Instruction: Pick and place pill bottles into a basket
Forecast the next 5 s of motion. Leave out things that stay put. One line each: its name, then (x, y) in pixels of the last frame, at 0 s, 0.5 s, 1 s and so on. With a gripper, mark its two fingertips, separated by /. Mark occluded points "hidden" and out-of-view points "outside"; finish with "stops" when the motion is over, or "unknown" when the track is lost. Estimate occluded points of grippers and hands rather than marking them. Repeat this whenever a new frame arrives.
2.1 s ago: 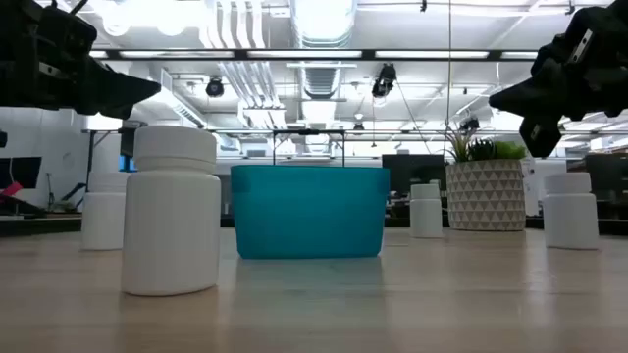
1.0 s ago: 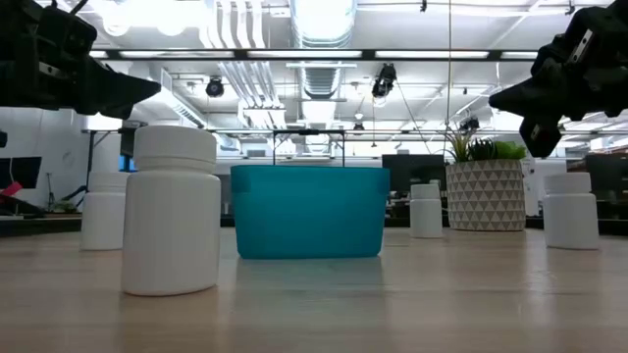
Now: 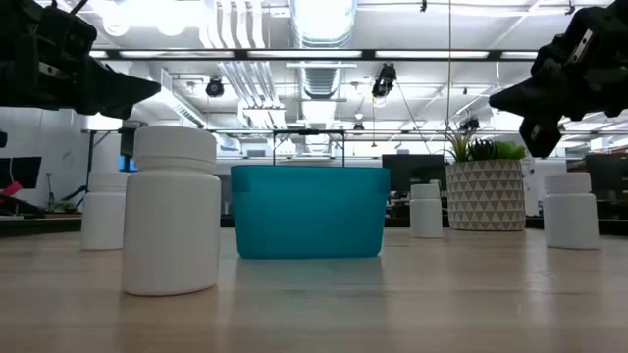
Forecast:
robot's left gripper: (156, 98)/(156, 98) (156, 98)/(156, 98) (156, 98)/(156, 98) (156, 98)/(156, 98) (156, 98)/(156, 98) (156, 97)/(156, 97) (159, 81)/(159, 81) (158, 56)/(158, 56) (159, 56)/(159, 56) outside outside
robot's right gripper: (489, 103)/(489, 103) (489, 103)/(489, 103) (489, 103)/(489, 103) (489, 102)/(489, 102) (489, 103)/(489, 103) (489, 100)/(489, 100) (488, 92)/(488, 92) (479, 79)/(479, 79) (484, 50)/(484, 50) outside outside

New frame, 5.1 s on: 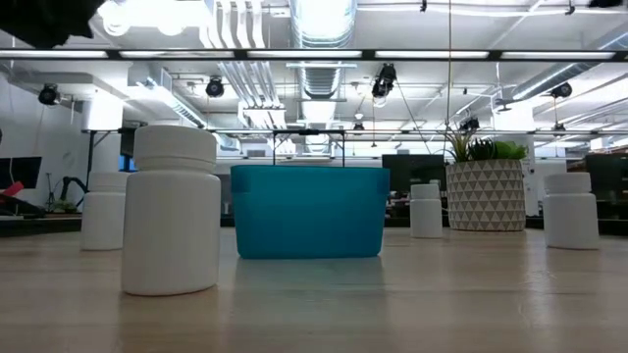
robot's right gripper: outside outside (420, 18)/(420, 18) (413, 75)/(413, 75) (428, 107)/(421, 109) (437, 134)/(420, 136) (435, 156)/(417, 159) (427, 169)/(409, 170) (425, 183)/(407, 182) (429, 199)/(410, 197) (428, 198)/(415, 196)

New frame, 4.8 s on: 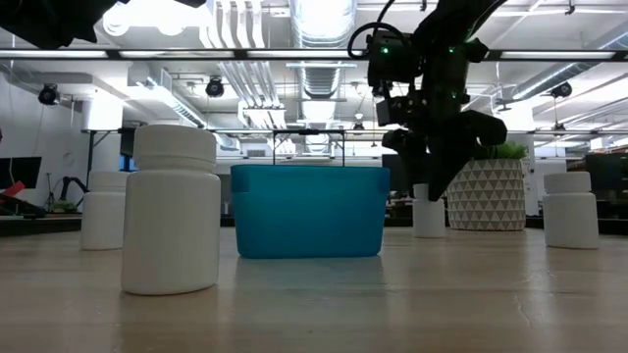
white pill bottle: (429, 211) (427, 195) (401, 142) (375, 99) (353, 125) (332, 151) (322, 177) hidden hidden hidden hidden
robot's right gripper: (429, 200)/(412, 198) (425, 181)/(413, 181) (400, 125)/(390, 129) (377, 80)/(365, 87) (355, 100)/(345, 104) (331, 132)/(320, 136) (321, 159)/(310, 161) (319, 178)/(308, 177) (321, 182)/(310, 181) (329, 194)/(316, 193) (330, 194)/(314, 192)

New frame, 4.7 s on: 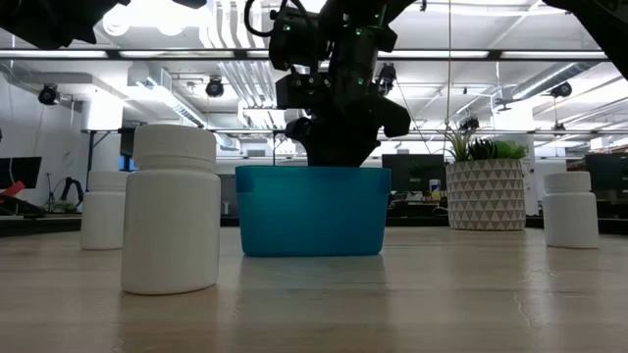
robot's right gripper: (329, 194)/(314, 192) (331, 194)/(313, 192) (321, 174)/(302, 174) (324, 125)/(306, 135) (400, 92)/(364, 116) (472, 52)/(423, 80) outside/(434, 10) (513, 10)/(469, 36) (544, 26)/(498, 50) (561, 78)/(515, 94) (582, 130)/(535, 139)

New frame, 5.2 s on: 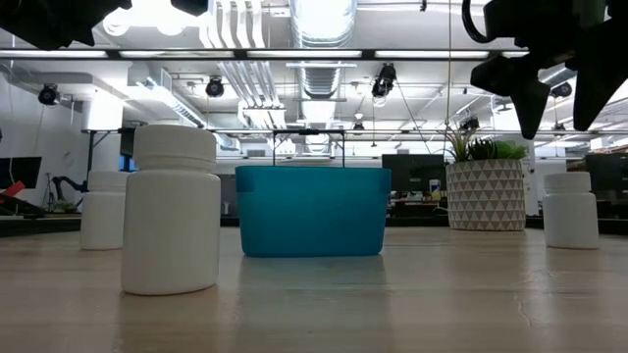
white pill bottle: (570, 211) (570, 211) (570, 211) (570, 211) (572, 211) (570, 206) (531, 166) (472, 133) (412, 118) (359, 102) (342, 164)
robot's right gripper: (575, 132)/(528, 140) (585, 162)/(537, 166) (586, 186)/(537, 187) (587, 192)/(538, 192) (591, 208)/(542, 206) (581, 207)/(548, 206) (542, 164)/(514, 164) (459, 91)/(441, 94) (414, 109)/(397, 111) (358, 86)/(340, 91) (340, 151)/(322, 152)

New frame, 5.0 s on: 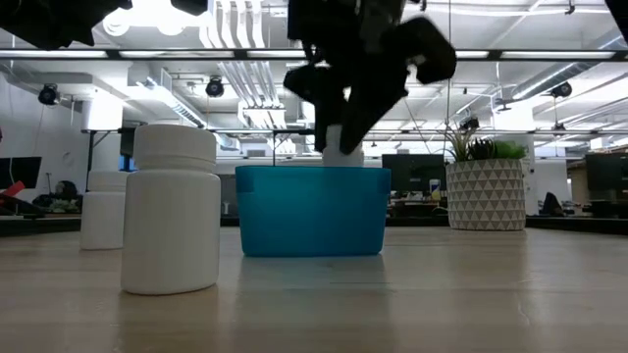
white pill bottle: (342, 164) (330, 189) (336, 194) hidden hidden hidden hidden hidden hidden hidden hidden
robot's right gripper: (340, 151)/(322, 152) (325, 172)/(311, 172) (331, 178)/(315, 178) (334, 187)/(316, 187) (334, 187)/(315, 187) (333, 187)/(313, 187) (334, 187)/(310, 186) (318, 148)/(299, 151) (331, 113)/(322, 126) (369, 131)/(361, 139) (409, 85)/(391, 97)

